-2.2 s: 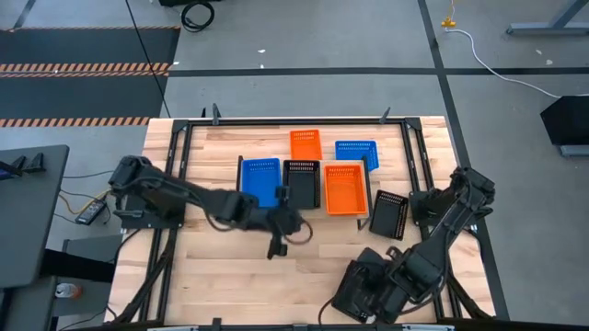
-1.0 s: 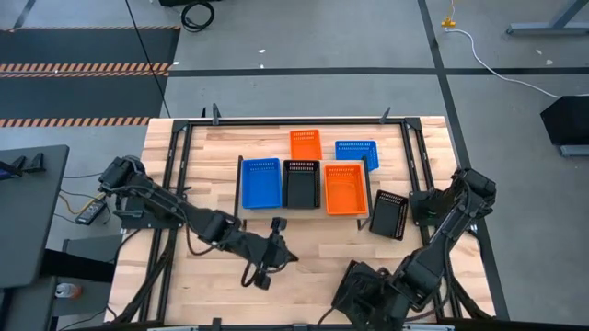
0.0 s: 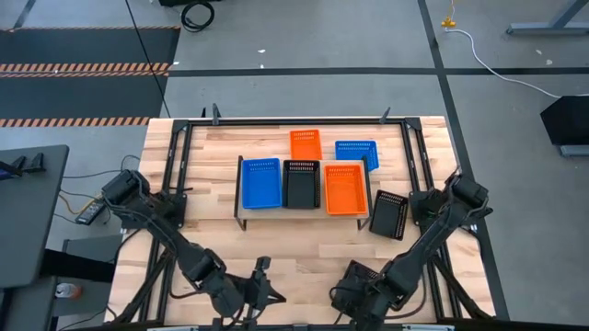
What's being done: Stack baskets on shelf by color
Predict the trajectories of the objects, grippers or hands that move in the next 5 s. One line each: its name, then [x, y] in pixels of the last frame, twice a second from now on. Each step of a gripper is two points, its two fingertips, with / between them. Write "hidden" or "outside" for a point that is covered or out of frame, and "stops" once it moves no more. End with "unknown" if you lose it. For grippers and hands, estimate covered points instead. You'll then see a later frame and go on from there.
black plastic basket: [357, 288] [357, 288] [357, 288] [357, 288] [357, 284] [347, 270] [320, 251] [300, 204] [299, 188] [301, 181] [302, 182]
robot's left gripper: [287, 299]/[286, 301] [293, 275]/[293, 277] [289, 284]/[289, 285] [282, 288]/[282, 289] stops
robot's right gripper: [342, 311]/[342, 304] [350, 313]/[349, 306] [355, 316]/[354, 309] [349, 321]/[349, 310] [348, 309]/[351, 295] [352, 303]/[352, 303] [319, 291]/[319, 291] [293, 222]/[293, 222] [298, 199]/[298, 199] [301, 203]/[301, 197] [301, 207]/[301, 200]

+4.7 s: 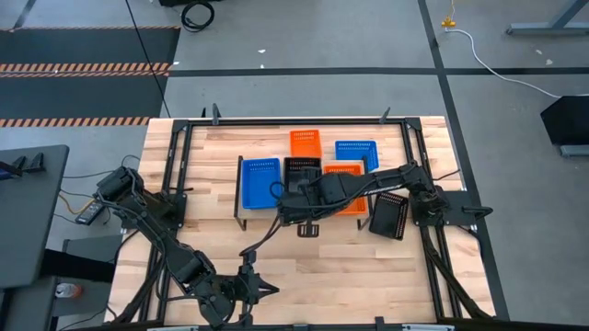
robot's left gripper: [279, 290]/[279, 291] [279, 290]/[279, 291] [279, 289]/[279, 291] [276, 294]/[276, 295] [275, 297]/[275, 298] [275, 297]/[275, 298] [276, 294]/[276, 295] [288, 287]/[288, 288] [296, 238]/[296, 239] [275, 180]/[275, 181] [267, 150]/[268, 153]
robot's right gripper: [300, 205]/[301, 198] [302, 208]/[303, 201] [316, 230]/[317, 222] [349, 275]/[351, 267] [384, 282]/[385, 274] [405, 257]/[408, 251] [396, 243]/[401, 237] [374, 244]/[377, 237] [366, 226]/[370, 220] [369, 165]/[375, 159] [373, 139]/[378, 133]

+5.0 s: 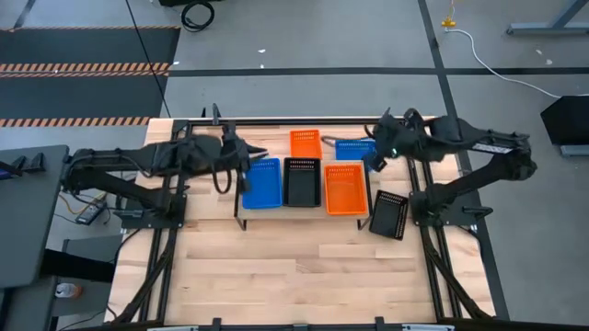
blue plastic basket: [356, 154] [356, 154] [356, 154] [356, 154] [357, 154] [359, 154] [348, 143] [328, 126] [301, 133] [281, 162] [274, 170]
robot's left gripper: [267, 150]/[268, 153] [264, 128]/[264, 132] [257, 127]/[257, 130] [253, 140]/[254, 142] [257, 156]/[257, 158] [258, 154]/[257, 156] [258, 153]/[258, 155] [258, 151]/[258, 154] [260, 154]/[260, 156] [234, 149]/[234, 149] [231, 167]/[231, 168]
robot's right gripper: [373, 139]/[378, 133] [371, 116]/[377, 112] [369, 120]/[375, 117] [369, 138]/[379, 133] [372, 150]/[381, 146] [374, 158]/[379, 155] [370, 127]/[370, 126] [359, 83]/[359, 83] [302, 116]/[302, 116] [275, 140]/[275, 140] [272, 148]/[272, 147]

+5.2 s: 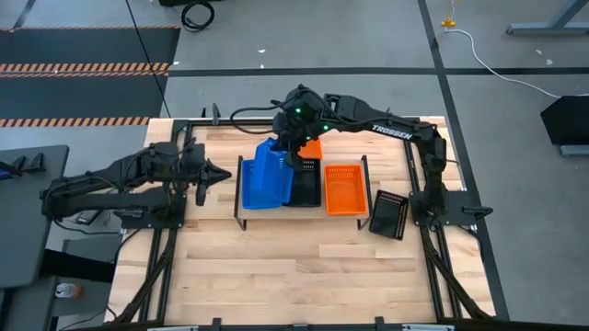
robot's left gripper: [232, 174]/[232, 175] [233, 183]/[233, 184] [234, 182]/[234, 184] [234, 182]/[234, 183] [235, 184]/[235, 185] [236, 184]/[236, 187] [253, 173]/[251, 187] [250, 167]/[249, 181] [263, 194]/[259, 207] [260, 194]/[256, 207] [259, 184]/[257, 196]
robot's right gripper: [270, 150]/[270, 150] [270, 151]/[270, 150] [269, 154]/[270, 145] [286, 153]/[287, 143] [300, 188]/[302, 178] [306, 194]/[309, 184] [322, 192]/[325, 182] [329, 185]/[332, 175] [335, 174]/[338, 164] [338, 170]/[342, 161] [340, 180]/[343, 170]

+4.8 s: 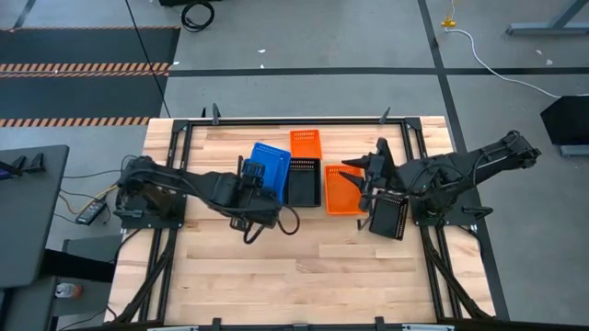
robot's left gripper: [259, 185]/[256, 198] [258, 195]/[257, 197] [256, 203]/[256, 205] [276, 171]/[276, 176] [283, 123]/[284, 130] [271, 95]/[277, 106] [282, 101]/[288, 109] [288, 116]/[293, 123] [289, 121]/[295, 129] [295, 129]/[301, 136] [295, 137]/[300, 144]
robot's right gripper: [338, 172]/[341, 163] [341, 186]/[344, 176] [343, 193]/[345, 183] [343, 193]/[345, 183] [343, 193]/[345, 183] [341, 184]/[343, 174] [340, 176]/[343, 166] [339, 180]/[342, 171] [339, 180]/[342, 171] [338, 182]/[341, 173] [339, 187]/[341, 178]

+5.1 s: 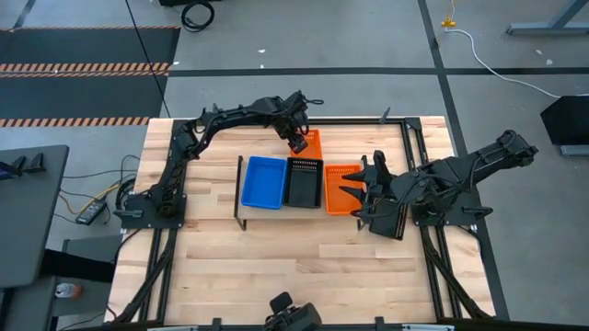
orange plastic basket: [306, 147] [306, 147] [306, 147] [302, 146] [302, 145] [302, 145] [302, 145] [301, 144] [301, 143] [305, 134] [314, 119]
robot's left gripper: [294, 137]/[300, 144] [297, 139]/[299, 142] [297, 142]/[297, 142] [291, 143]/[291, 143] [291, 134]/[291, 135] [286, 139]/[288, 147] [288, 145]/[284, 153] [290, 143]/[284, 151] [288, 146]/[284, 150] [288, 138]/[287, 139] [299, 122]/[299, 122]

